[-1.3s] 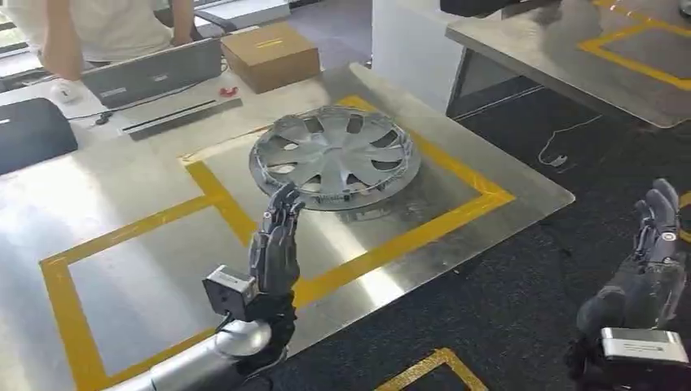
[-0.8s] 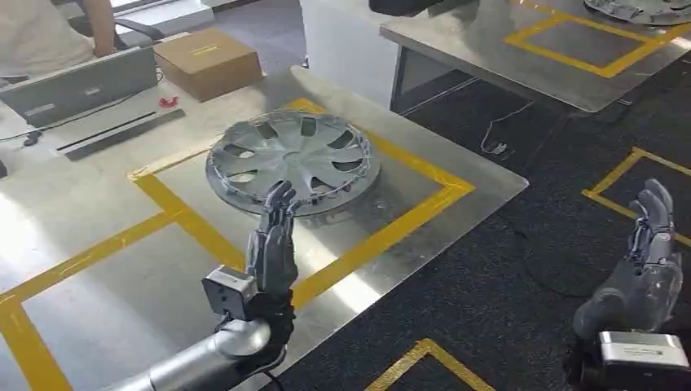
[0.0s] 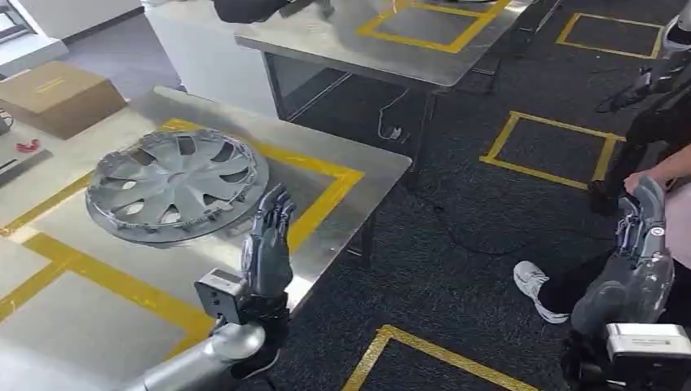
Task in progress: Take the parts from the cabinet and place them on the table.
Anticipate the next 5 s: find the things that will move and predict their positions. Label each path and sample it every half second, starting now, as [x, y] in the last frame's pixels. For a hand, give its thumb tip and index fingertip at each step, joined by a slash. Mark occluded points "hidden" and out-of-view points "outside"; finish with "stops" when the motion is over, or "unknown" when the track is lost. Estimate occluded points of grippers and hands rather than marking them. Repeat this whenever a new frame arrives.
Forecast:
right robot hand: [611, 284]/[644, 177] [620, 292]/[649, 183] [609, 288]/[639, 181] [608, 288]/[634, 181] [608, 288]/[633, 182] [608, 291]/[627, 184] [601, 287]/[615, 180] [599, 288]/[616, 182] [589, 285]/[605, 179] [599, 288]/[615, 182] [602, 288]/[620, 183]
person's left hand: [633, 186]/[628, 191] [583, 167]/[578, 172] [502, 147]/[497, 152] [438, 139]/[432, 143] [367, 132]/[361, 136] [320, 132]/[314, 136] [252, 137]/[246, 140] [201, 144]/[195, 147] [117, 157]/[109, 161] outside outside
person's right hand: outside outside outside outside outside outside outside outside [273, 96]/[280, 98] [201, 127]/[211, 125] [156, 144]/[167, 141]

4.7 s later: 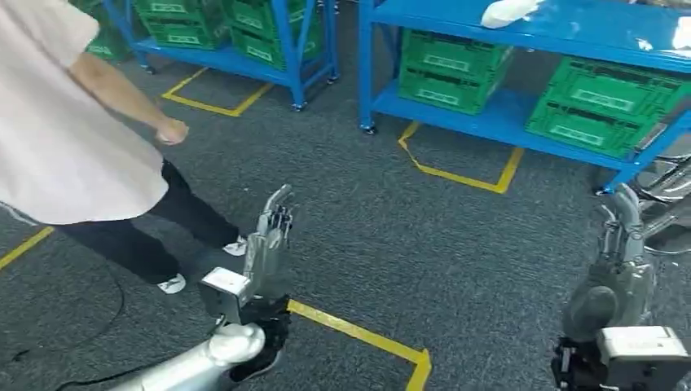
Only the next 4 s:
left robot hand: [254, 237]/[289, 186] [251, 235]/[286, 184] [247, 233]/[282, 183] [242, 233]/[276, 183] [235, 234]/[269, 185] [236, 235]/[270, 186] [238, 237]/[271, 187] [242, 236]/[276, 186] [249, 235]/[284, 185]
right robot hand: [602, 289]/[620, 184] [602, 287]/[620, 182] [602, 284]/[620, 180] [594, 281]/[611, 178] [581, 279]/[597, 177] [578, 278]/[594, 178] [575, 278]/[592, 179] [581, 280]/[599, 181] [588, 286]/[607, 188]
person's right hand: [173, 139]/[184, 136] [145, 148]/[156, 145] [117, 156]/[128, 153] [79, 172]/[90, 168] [35, 192]/[45, 188] outside outside outside outside

